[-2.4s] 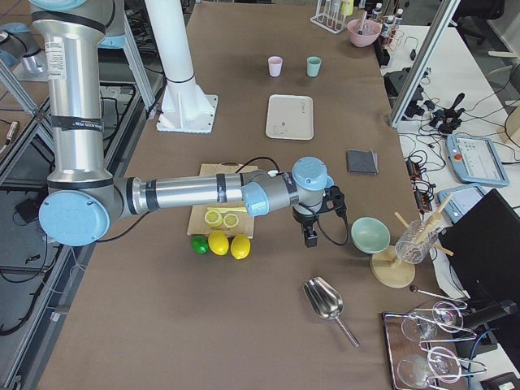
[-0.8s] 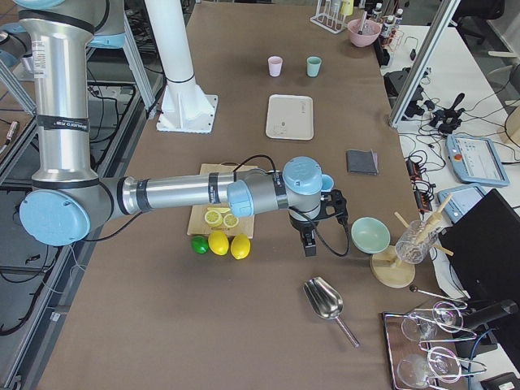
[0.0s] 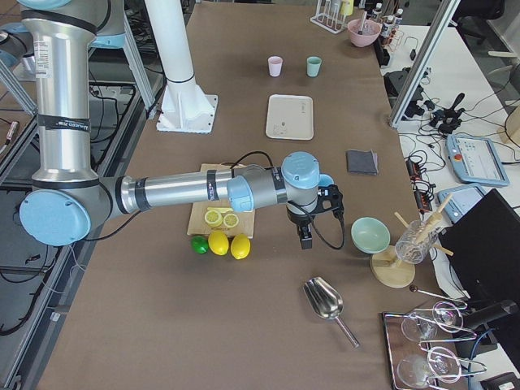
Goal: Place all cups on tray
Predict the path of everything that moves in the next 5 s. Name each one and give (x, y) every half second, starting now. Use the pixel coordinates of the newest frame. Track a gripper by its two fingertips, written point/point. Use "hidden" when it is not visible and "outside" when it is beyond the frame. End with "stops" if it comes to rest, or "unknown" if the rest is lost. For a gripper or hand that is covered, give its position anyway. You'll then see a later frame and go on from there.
white cup: hidden hidden (274, 183) (274, 183) (274, 183) (275, 177) (277, 170) (278, 158) (279, 131) (279, 127) (278, 123)
robot's left gripper: outside outside (291, 14)/(292, 21) (285, 27)/(285, 34) (284, 29)/(284, 37) (279, 37)/(280, 45) (275, 48)/(275, 55) (274, 55)/(275, 56) (277, 59)/(277, 59) (285, 68)/(285, 68) (287, 79)/(287, 79)
robot's right gripper: (299, 217)/(305, 244) (296, 203)/(300, 228) (287, 188)/(290, 211) (280, 178)/(282, 197) (276, 178)/(278, 193) (273, 182)/(275, 191) (275, 182)/(275, 182) (282, 161)/(282, 162) (279, 133)/(279, 133) (273, 124)/(273, 125) (277, 123)/(277, 123)

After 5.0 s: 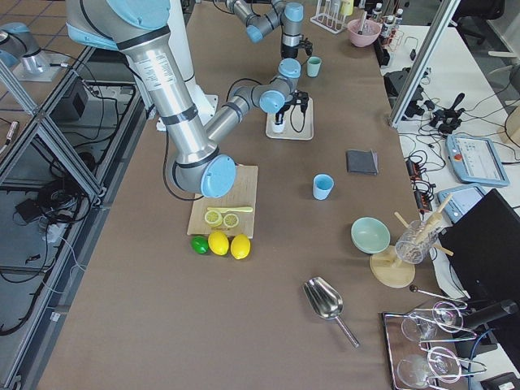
blue cup: (323, 187) (323, 187) (323, 187) (323, 187) (323, 187) (323, 187) (325, 188) (325, 183) (324, 176) (319, 156) (314, 137)
robot's left gripper: (287, 78)/(287, 79) (285, 82)/(285, 83) (286, 73)/(288, 81) (303, 54)/(304, 64) (309, 47)/(310, 57) (310, 47)/(310, 57) (309, 47)/(310, 57) (310, 45)/(311, 56) (311, 40)/(310, 50) (314, 45)/(314, 55) (314, 53)/(314, 60)
robot's right gripper: (277, 123)/(277, 124) (283, 118)/(282, 127) (302, 130)/(301, 148) (312, 165)/(314, 184) (316, 180)/(318, 199) (325, 180)/(327, 199) (328, 183)/(330, 201) (322, 187)/(323, 199) (325, 181)/(325, 181) (323, 151)/(323, 152) (314, 136)/(313, 137)

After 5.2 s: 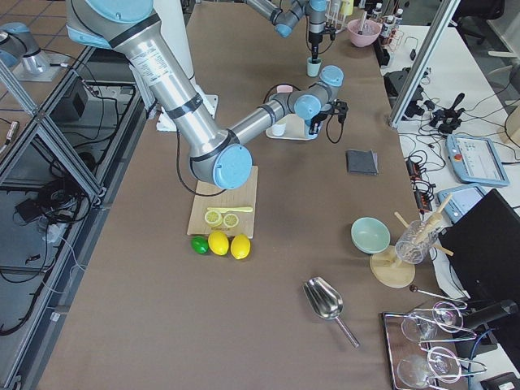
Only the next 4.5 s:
blue cup: (311, 128) (304, 125) (301, 125) (299, 127) hidden hidden hidden (299, 127) stops
green cup: (314, 67) (315, 67) hidden hidden hidden (300, 96) stops
robot's left gripper: (314, 58)/(314, 61) (315, 60)/(315, 60) (312, 68)/(312, 68) (302, 82)/(302, 82) (300, 87)/(300, 88) (302, 80)/(305, 86) (309, 50)/(310, 59) (313, 15)/(310, 24) (306, 1)/(303, 10) (302, 1)/(299, 9)
robot's right gripper: (311, 133)/(311, 133) (304, 129)/(304, 130) (298, 129)/(298, 130) (303, 121)/(301, 131) (309, 126)/(308, 143) (314, 137)/(314, 155) (319, 166)/(322, 186) (320, 192)/(324, 214) (319, 206)/(324, 229) (318, 210)/(323, 234)

